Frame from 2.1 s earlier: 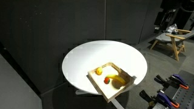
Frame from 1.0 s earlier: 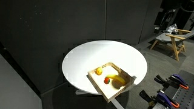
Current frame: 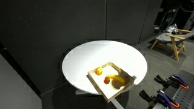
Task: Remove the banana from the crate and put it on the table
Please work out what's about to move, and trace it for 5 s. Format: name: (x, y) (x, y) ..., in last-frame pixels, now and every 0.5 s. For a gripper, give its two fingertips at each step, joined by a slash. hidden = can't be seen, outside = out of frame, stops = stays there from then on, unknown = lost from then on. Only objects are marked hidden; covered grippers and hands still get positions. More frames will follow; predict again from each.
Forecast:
gripper: (164, 30)/(157, 34) (164, 31)/(157, 34) (159, 32)/(152, 36) (149, 34)/(142, 38) (138, 41)/(131, 44) (130, 48)/(124, 53) (127, 55)/(122, 60) (127, 56)/(122, 61) (127, 56)/(122, 62) (126, 59)/(122, 65) (125, 64)/(121, 70)

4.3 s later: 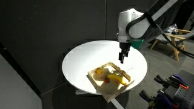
gripper: (127, 57)/(122, 63) (125, 62)/(122, 68) (124, 65)/(121, 72) (122, 67)/(120, 74) (121, 70)/(119, 77) (120, 71)/(118, 78) (118, 70)/(115, 77) (118, 71)/(115, 77) (118, 71)/(115, 77) (118, 72)/(115, 78) (118, 73)/(116, 78)

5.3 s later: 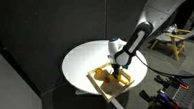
yellow banana: (118, 78) (118, 76) (119, 74) (119, 69) (122, 64) (126, 60) (129, 56) (131, 54) (132, 54) (132, 53) (132, 52)
gripper: (118, 75)/(117, 78) (118, 74)/(117, 77) (118, 71)/(117, 74) (119, 67)/(118, 70) (123, 62)/(121, 65) (127, 58)/(125, 60) (130, 55)/(128, 57) (133, 53)/(130, 54) stops

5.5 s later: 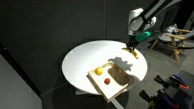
yellow banana: (132, 51) (131, 54) (131, 57) (130, 59) (129, 60) stops
gripper: (133, 51)/(131, 52) (133, 53)/(130, 54) (132, 56)/(130, 58) (132, 58)/(129, 60) (132, 58)/(127, 60) (132, 55)/(126, 58) (132, 52)/(126, 55) (135, 49)/(128, 52) (138, 48)/(131, 51) (138, 49)/(133, 53) (137, 52)/(133, 56)

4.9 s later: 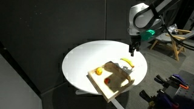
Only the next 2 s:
gripper: (138, 52)/(133, 56) (138, 51)/(133, 55) (141, 49)/(134, 53) stops

